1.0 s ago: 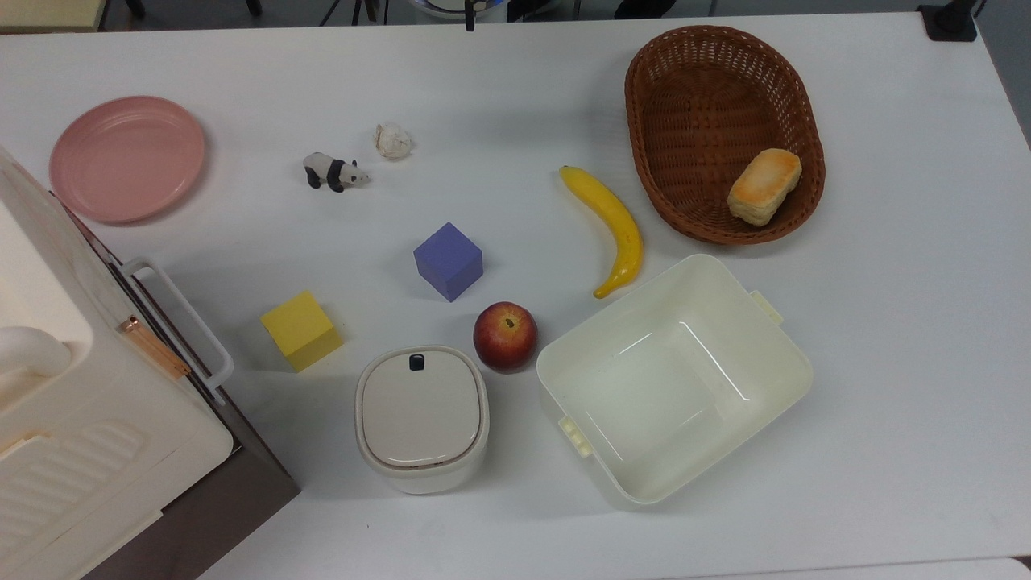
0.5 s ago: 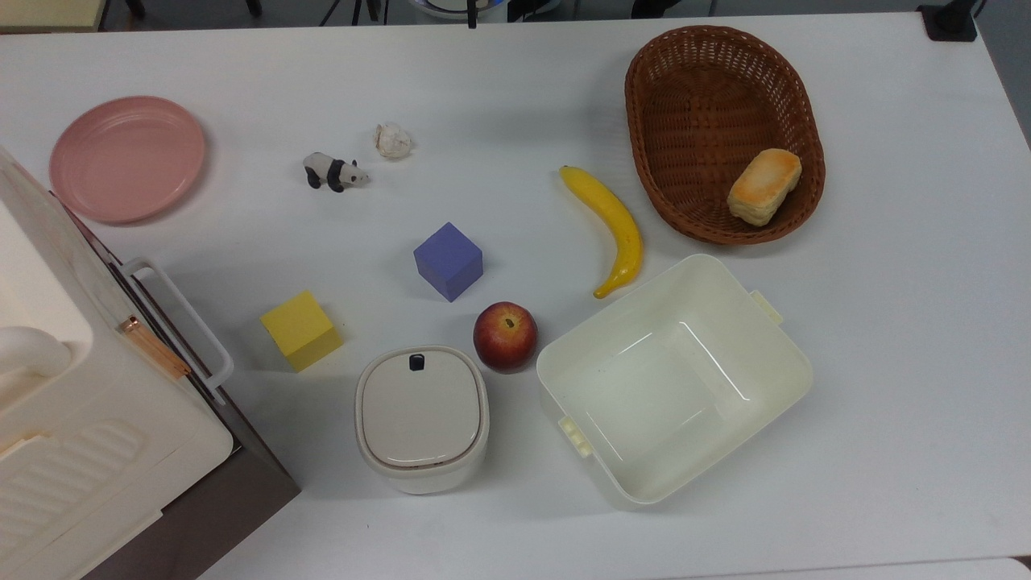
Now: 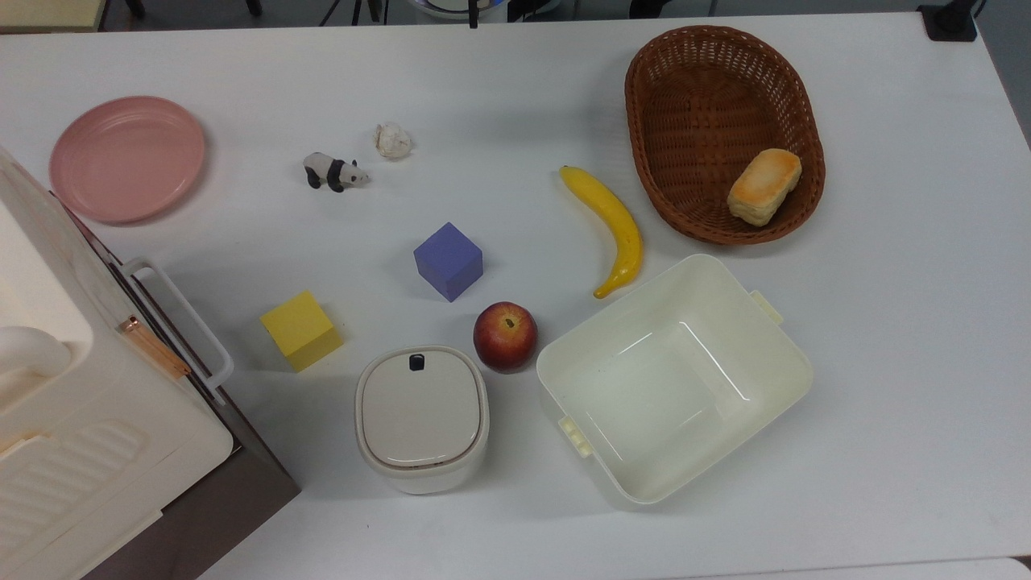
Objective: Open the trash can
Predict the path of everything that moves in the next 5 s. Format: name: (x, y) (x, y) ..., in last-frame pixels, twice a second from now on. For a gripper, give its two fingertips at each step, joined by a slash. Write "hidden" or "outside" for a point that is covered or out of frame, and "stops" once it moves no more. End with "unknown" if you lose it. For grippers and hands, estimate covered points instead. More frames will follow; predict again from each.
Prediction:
gripper: (383, 19)/(471, 25) (383, 19)/(471, 24) (386, 9)/(473, 15) (387, 9)/(473, 14) (387, 9)/(473, 14) (391, 12)/(468, 17) (429, 43)/(431, 43) (428, 143)/(429, 143) (378, 278)/(379, 278) (387, 326)/(388, 326) (392, 344)/(393, 345)

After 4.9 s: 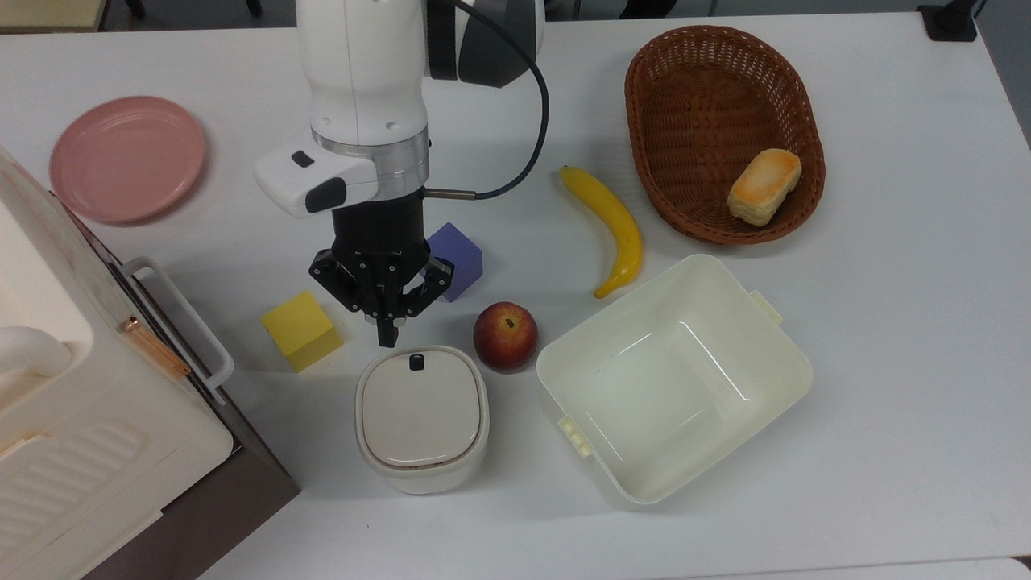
gripper: (390, 343)/(391, 343) (399, 348)/(399, 348) (401, 360)/(401, 360) (409, 363)/(409, 363) (412, 366)/(412, 366) (411, 368)/(412, 368) (411, 368)/(412, 368) (379, 324)/(380, 324) (407, 218)/(408, 218) (436, 102)/(448, 103) (389, 58)/(473, 65)

